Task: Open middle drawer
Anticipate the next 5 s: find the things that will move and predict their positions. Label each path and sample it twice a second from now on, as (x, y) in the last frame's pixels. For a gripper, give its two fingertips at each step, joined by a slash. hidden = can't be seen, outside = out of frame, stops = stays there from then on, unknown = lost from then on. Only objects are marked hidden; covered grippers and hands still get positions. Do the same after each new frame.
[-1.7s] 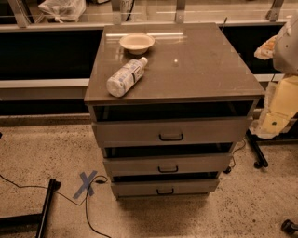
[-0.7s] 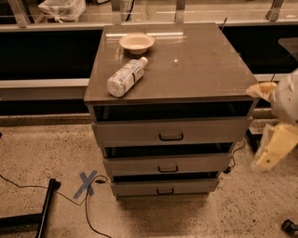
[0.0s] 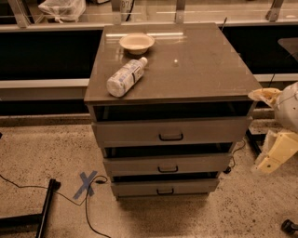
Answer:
gripper: (249, 95)/(256, 172) (235, 120)/(249, 187) (229, 129)/(247, 192) (227, 133)/(243, 194) (224, 145)/(238, 200) (215, 143)/(228, 196) (206, 145)/(217, 195) (198, 149)/(209, 196) (196, 154)/(207, 199) (196, 152)/(205, 196) (197, 150)/(204, 193)

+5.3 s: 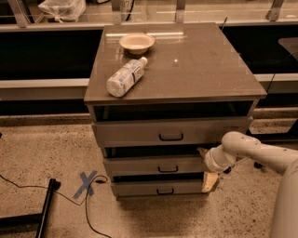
gray drawer with black handle: (168, 162) (168, 162) (168, 165) (168, 169) (169, 173) stops
gripper: (197, 149)/(203, 191) (194, 152)/(198, 185) (195, 156)/(198, 188) (196, 165)/(200, 195) (197, 175)/(202, 207) (202, 178)/(208, 218) (205, 175)/(212, 228) (207, 164)/(214, 221) (205, 154)/(212, 208) (202, 158)/(208, 205) (199, 162)/(204, 203)

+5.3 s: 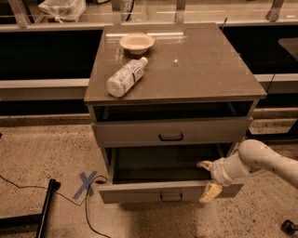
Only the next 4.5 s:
gray drawer with black handle: (169, 175) (169, 175) (169, 175) (169, 175) (169, 175) (169, 176) (170, 178) (170, 181) stops
gripper: (197, 165)/(201, 201) (198, 165)/(200, 184) (198, 165)/(199, 167) (190, 164)/(192, 168) (185, 169)/(187, 172) (183, 174)/(185, 177) (184, 180)/(185, 184) (187, 185)/(188, 189) (192, 185)/(194, 189) (197, 183)/(198, 186)

